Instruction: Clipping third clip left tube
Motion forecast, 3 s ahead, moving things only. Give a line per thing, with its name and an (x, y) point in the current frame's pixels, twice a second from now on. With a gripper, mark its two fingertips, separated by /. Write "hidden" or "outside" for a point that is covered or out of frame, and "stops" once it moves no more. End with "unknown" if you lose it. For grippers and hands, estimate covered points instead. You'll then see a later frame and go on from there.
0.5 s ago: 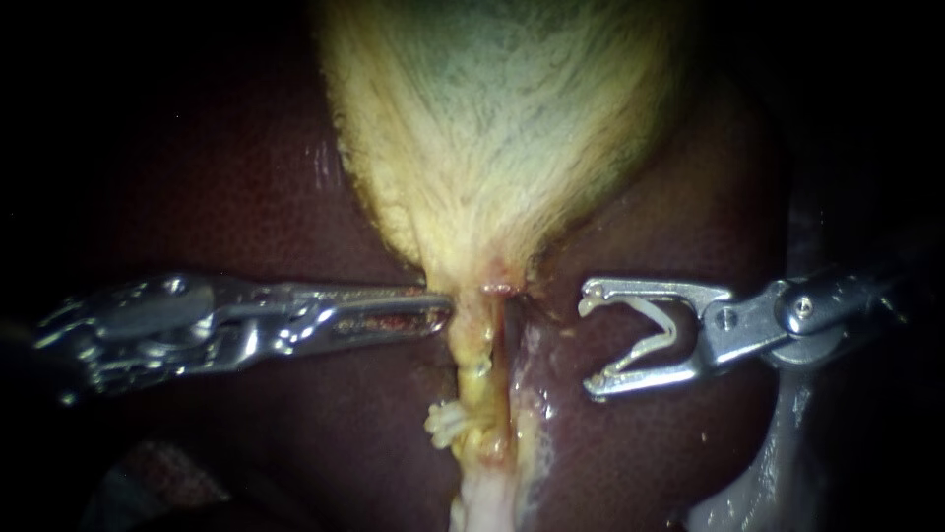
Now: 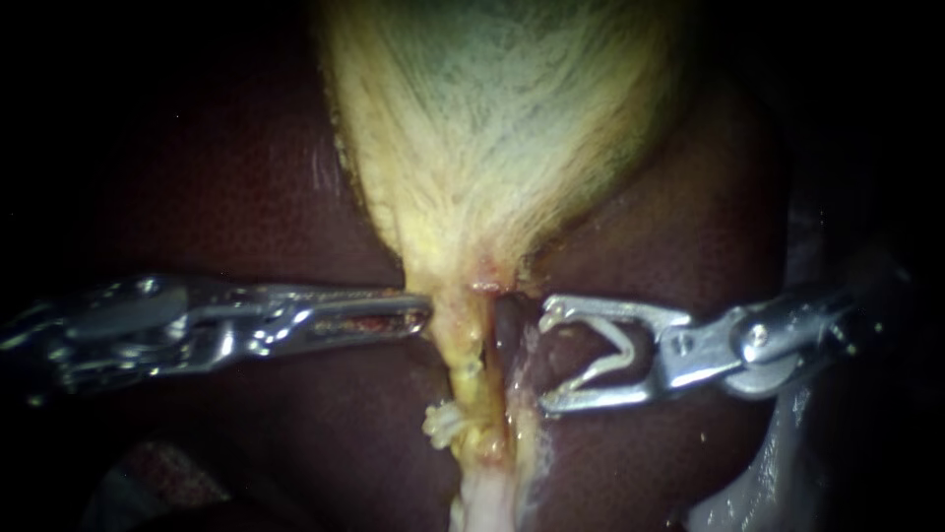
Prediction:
white surgical clip: (591, 352) (519, 376) (470, 398) (436, 416) (437, 397) (443, 385) (447, 383)
yellow duct tube: (468, 364) (448, 362) (440, 365) (439, 368) (443, 365) stops
left gripper: (431, 303)/(428, 321) (407, 301)/(404, 320) (408, 303)/(405, 322) (421, 308)/(419, 327) (429, 309)/(427, 328) stops
right gripper: (546, 304)/(543, 405) (480, 333)/(474, 424) (432, 358)/(428, 446) (395, 377)/(396, 467) (391, 360)/(396, 445) (396, 363)/(400, 416) (399, 374)/(403, 398)

